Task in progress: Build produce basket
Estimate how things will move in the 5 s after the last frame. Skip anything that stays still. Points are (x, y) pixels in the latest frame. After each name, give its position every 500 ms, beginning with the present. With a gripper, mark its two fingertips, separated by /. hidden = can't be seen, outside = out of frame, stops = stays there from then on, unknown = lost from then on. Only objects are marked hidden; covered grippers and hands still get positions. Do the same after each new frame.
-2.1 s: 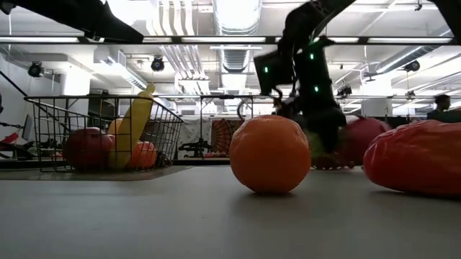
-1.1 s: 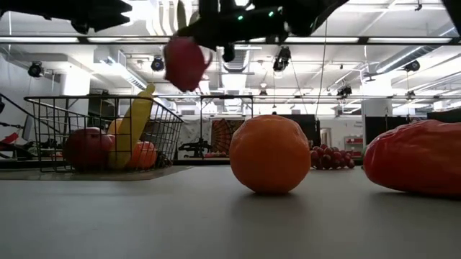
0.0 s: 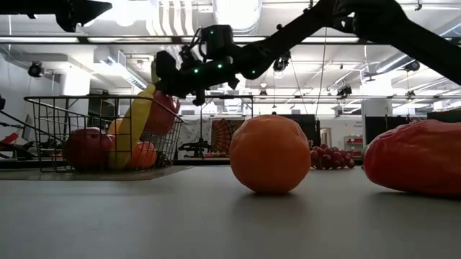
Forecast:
pink dragon fruit: (160, 107) (158, 117) (157, 122) stops
bunch of red grapes: (330, 158) (330, 158) (330, 158) (330, 158) (330, 158) (330, 158) (332, 158) (332, 155) (277, 112) (231, 66) (180, 50)
robot's right gripper: (157, 86)/(158, 87) (154, 95)/(163, 101) (162, 83)/(174, 91) (225, 68)/(236, 72) (305, 114)/(304, 113) (320, 148)/(318, 143) (323, 159)/(323, 155) (320, 150)/(320, 150) (267, 96)/(267, 96) (229, 42)/(229, 42) (184, 23)/(184, 23)

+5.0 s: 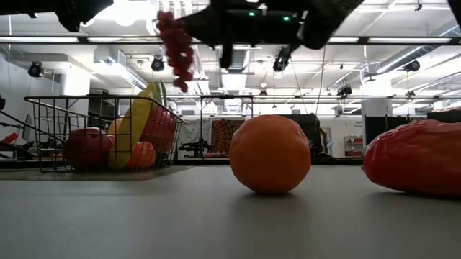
bunch of red grapes: (176, 49) (137, 63) (136, 142) (135, 145) stops
red chili pepper: hidden hidden hidden hidden hidden hidden hidden hidden hidden (370, 150) (287, 99)
robot's right gripper: (180, 22)/(180, 22) (139, 39)/(139, 39) (138, 64)/(143, 73) (160, 51)/(167, 63) (205, 80)/(209, 89) (262, 83)/(277, 108) (387, 115)/(407, 117) outside outside (423, 168)/(427, 167) (250, 98)/(251, 99)

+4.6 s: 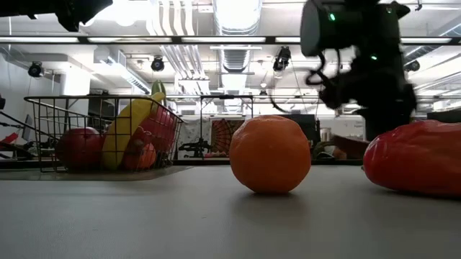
red chili pepper: (370, 150) (266, 87) (247, 59) (244, 53) (242, 52) (242, 52) (242, 53) (242, 55) (210, 60) (157, 66) (104, 83)
robot's left gripper: (113, 3)/outside (122, 5)/outside outside (178, 27)/(181, 15) (197, 37)/(199, 24) (222, 38)/(226, 27) (237, 41)/(244, 33) (238, 39)/(241, 36) (238, 38)/(240, 36) (192, 40)/(192, 37) (118, 74)/(120, 74)
robot's right gripper: (393, 160)/(395, 160) (240, 84)/(241, 85) (242, 61)/(243, 62) (238, 67)/(238, 68) (237, 59)/(237, 60) (237, 59)/(237, 60) (236, 61)/(236, 63) (236, 62)/(236, 64) (237, 62)/(237, 67) (260, 65)/(261, 73) (270, 64)/(269, 72)

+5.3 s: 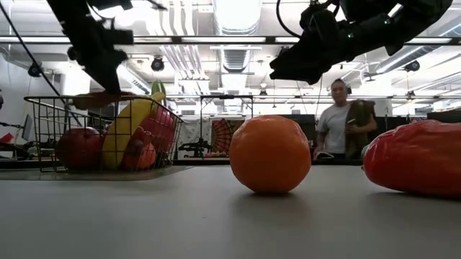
red chili pepper: (99, 101) (102, 109) (105, 118) (108, 127) stops
robot's left gripper: (116, 91)/(118, 92) (116, 111)/(120, 114) (116, 109)/(120, 112) (115, 104)/(124, 110) (136, 84)/(145, 88) (170, 47)/(174, 39) (189, 36)/(188, 31) (195, 29)/(195, 22) (215, 54)/(207, 43) (262, 94)/(248, 87) (270, 117)/(262, 110)
robot's right gripper: (270, 64)/(269, 73) (270, 64)/(269, 73) (270, 65)/(270, 75) (273, 72)/(273, 83) (284, 62)/(279, 76) (299, 49)/(288, 65) (293, 83)/(285, 94) (298, 94)/(286, 109) (295, 80)/(281, 91) (290, 77)/(277, 84) (290, 76)/(278, 85)

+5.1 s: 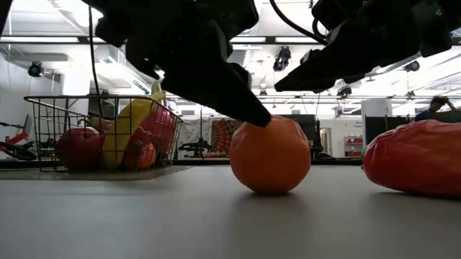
orange: (270, 154) (262, 136) (201, 77) (134, 75) (88, 101) (88, 111) (87, 119) stops
robot's left gripper: (273, 120)/(266, 113) (275, 126)/(270, 118) (215, 47)/(204, 33) (115, 57)/(121, 58) (90, 90)/(102, 95) (88, 99)/(103, 109) (94, 89)/(108, 97) (151, 61)/(159, 57) (175, 31)/(179, 24) (176, 31)/(178, 26) (174, 34)/(175, 30)
robot's right gripper: (290, 77)/(278, 85) (290, 80)/(279, 88) (290, 93)/(281, 97) (289, 93)/(281, 96) (289, 91)/(281, 95) (288, 90)/(280, 94) (285, 83)/(280, 94) (294, 71)/(287, 89) (325, 45)/(321, 74) (364, 49)/(368, 78) (456, 60)/(449, 88)

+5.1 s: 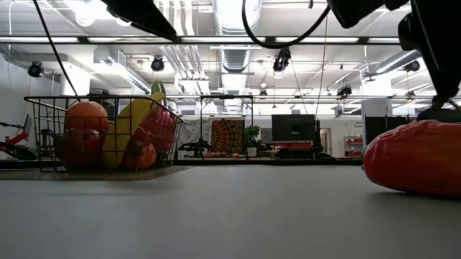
red-orange mango: (435, 158) (435, 158) (423, 154) (365, 121) (258, 82) (235, 84) (233, 75) (231, 66) (230, 63) (226, 60) (218, 55)
robot's left gripper: (174, 36)/(174, 33) (173, 37)/(174, 33) (176, 31)/(177, 27) (177, 26)/(178, 22) (171, 24)/(169, 19) (167, 24)/(166, 17) (182, 11)/outside (207, 19)/(205, 4) (221, 28)/(222, 17) (221, 27)/(222, 22) (218, 25)/(220, 20)
robot's right gripper: outside/(456, 93) outside (434, 171)/(429, 168) (351, 127)/(343, 124) (246, 78)/(242, 79) (228, 81)/(226, 83) (228, 67)/(228, 70) (224, 52)/(225, 56) (224, 52)/(225, 56) (225, 53)/(225, 57) (221, 32)/(225, 48)

